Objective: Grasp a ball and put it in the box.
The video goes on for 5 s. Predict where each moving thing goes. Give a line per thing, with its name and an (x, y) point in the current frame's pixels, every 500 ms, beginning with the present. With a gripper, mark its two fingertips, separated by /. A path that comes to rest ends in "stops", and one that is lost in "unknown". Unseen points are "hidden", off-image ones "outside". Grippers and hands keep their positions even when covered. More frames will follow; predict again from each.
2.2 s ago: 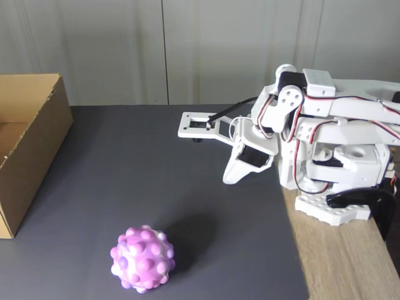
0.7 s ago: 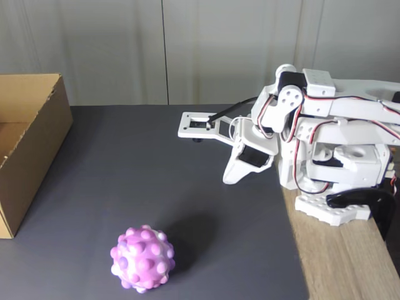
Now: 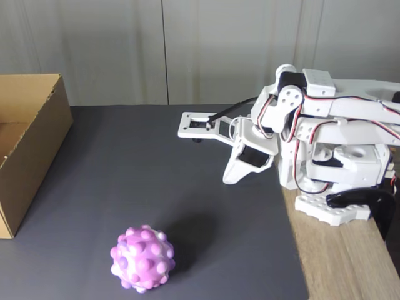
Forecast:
gripper: (144, 101)/(144, 101) (144, 101)/(144, 101) (144, 101)/(144, 101) (145, 99)/(145, 99) (140, 96)/(140, 96) (137, 55)/(137, 55) (89, 18)/(89, 18) (54, 88)/(54, 88) (32, 77)/(40, 124) (23, 129)/(42, 182) (13, 159)/(35, 201)

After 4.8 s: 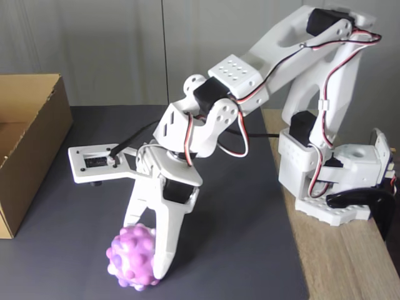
pink and purple bumpy ball: (138, 257) (144, 257) (139, 242) (94, 169) (31, 78) (4, 56) (0, 76) (0, 117) (0, 158) (0, 162) (0, 164)
gripper: (16, 151)/(38, 199) (16, 171)/(34, 203) (23, 166)/(34, 187) outside outside outside outside outside outside outside outside

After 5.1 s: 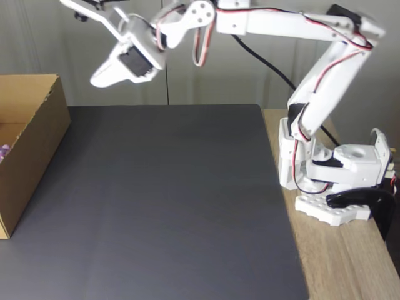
gripper: outside outside (126, 15)/(126, 15) (141, 36)/(141, 36) (139, 60)/(139, 60) (138, 85)/(138, 85) (143, 107)/(143, 107) (142, 110)/(142, 110) stops

